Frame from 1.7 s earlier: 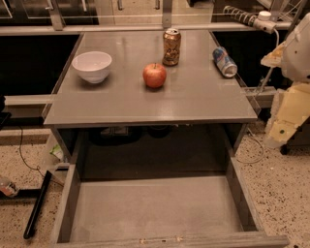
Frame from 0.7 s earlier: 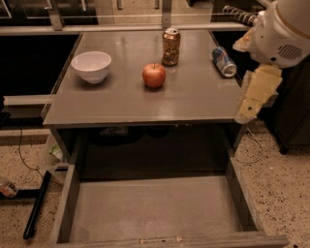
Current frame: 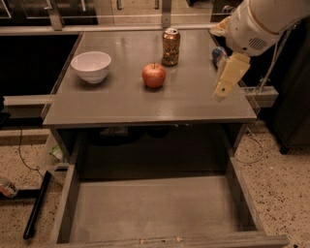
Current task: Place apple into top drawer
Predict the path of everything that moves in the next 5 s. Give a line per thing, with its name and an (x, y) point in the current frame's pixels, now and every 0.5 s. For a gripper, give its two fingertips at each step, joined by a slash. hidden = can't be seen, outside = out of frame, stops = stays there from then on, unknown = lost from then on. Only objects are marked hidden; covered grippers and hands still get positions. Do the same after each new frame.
robot gripper: (217, 98)/(210, 31) (204, 93)/(205, 38) (196, 92)/(201, 42) (186, 93)/(192, 44) (169, 93)/(175, 46) (154, 92)/(162, 47) (152, 90)/(162, 45) (153, 89)/(164, 44) (153, 88)/(163, 49) (152, 86)/(160, 56) (152, 84)/(157, 63)

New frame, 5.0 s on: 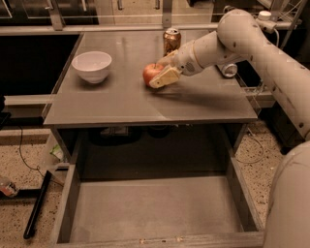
red apple: (155, 76) (154, 75) (154, 74) (155, 74) (158, 73) (177, 85) (196, 106) (208, 132) (204, 144) (196, 150) (180, 166)
robot gripper: (152, 84)/(157, 63) (151, 84)/(156, 63) (151, 83)/(155, 62) (151, 83)/(156, 61) (155, 83)/(161, 58) (174, 98)/(180, 69) (192, 121)/(199, 87) (203, 148)/(210, 113) (199, 160)/(206, 126) (191, 166)/(198, 133) (175, 180)/(182, 149)

